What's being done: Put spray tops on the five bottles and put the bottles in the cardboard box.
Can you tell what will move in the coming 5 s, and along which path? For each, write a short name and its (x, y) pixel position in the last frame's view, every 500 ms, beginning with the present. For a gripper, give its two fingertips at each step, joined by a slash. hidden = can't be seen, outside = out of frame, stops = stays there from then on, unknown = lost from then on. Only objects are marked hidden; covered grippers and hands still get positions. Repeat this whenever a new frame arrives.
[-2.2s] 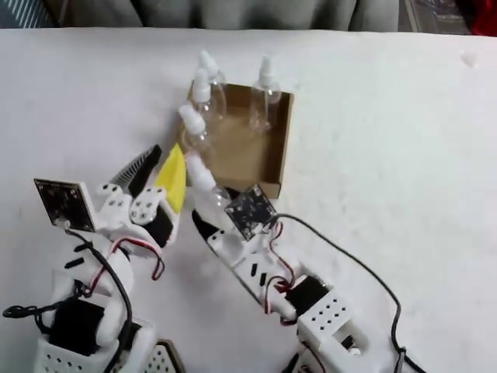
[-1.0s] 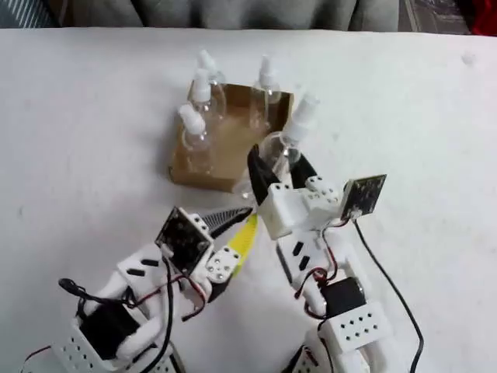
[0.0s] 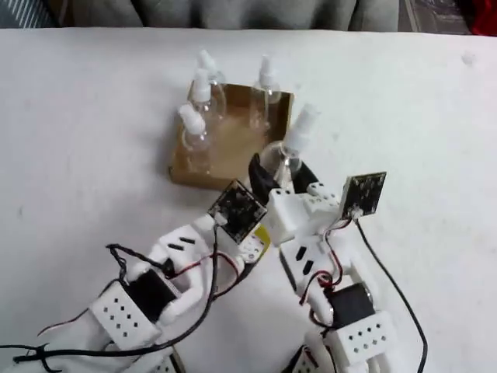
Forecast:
clear spray bottle: (279, 158) (282, 173) (283, 181) (280, 172) (275, 164) (272, 148) (269, 139) (267, 133) (266, 133) (265, 137) (265, 138)
left gripper: (266, 207)/(271, 213) (266, 207)/(270, 212) (261, 202)/(266, 207) (248, 191)/(254, 195) (175, 186)/(182, 189) (135, 187)/(143, 188) (129, 188)/(137, 189) stops
right gripper: (256, 153)/(295, 157) (259, 165)/(297, 162) (258, 172)/(294, 163) (253, 166)/(294, 164) (253, 156)/(294, 156) (248, 142)/(286, 140) (246, 135)/(283, 132) (247, 131)/(282, 128) (245, 132)/(281, 129) (244, 137)/(280, 132) (243, 138)/(279, 132)

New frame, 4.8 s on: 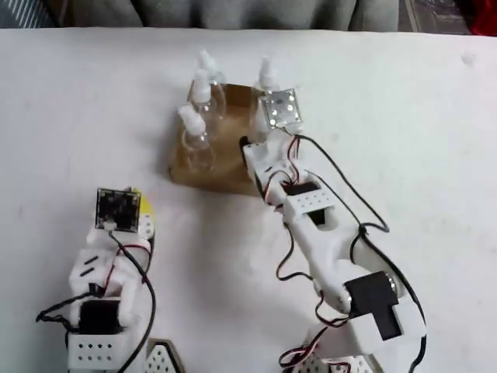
left gripper: (129, 187)/(136, 188) (129, 187)/(136, 188) (129, 187)/(136, 188) (129, 187)/(136, 188) (129, 187)/(136, 188) (129, 187)/(136, 188) (129, 187)/(136, 188) (129, 187)/(136, 188) (129, 187)/(136, 188) (129, 187)/(136, 188) (136, 196)/(143, 197)
right gripper: (244, 138)/(280, 132) (242, 138)/(279, 132) (241, 137)/(285, 131) (241, 138)/(291, 128) (240, 139)/(294, 127) (243, 137)/(301, 125) (253, 138)/(312, 132) (270, 164)/(328, 154) (301, 181)/(358, 177) (329, 201)/(379, 203) (337, 221)/(375, 223)

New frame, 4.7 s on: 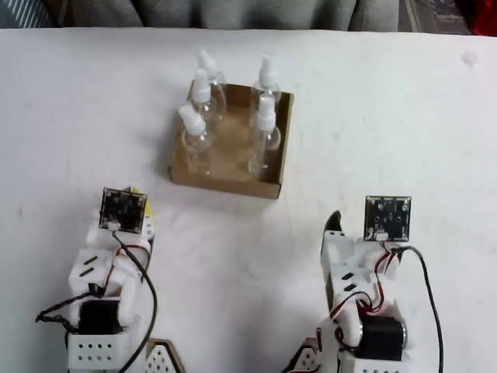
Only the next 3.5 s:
left gripper: (129, 187)/(136, 188) (141, 202)/(148, 203) (153, 216)/(161, 218) (159, 230)/(166, 233) stops
right gripper: (337, 211)/(383, 214) (336, 227)/(371, 229) (336, 244)/(358, 244) (335, 254)/(351, 253) stops

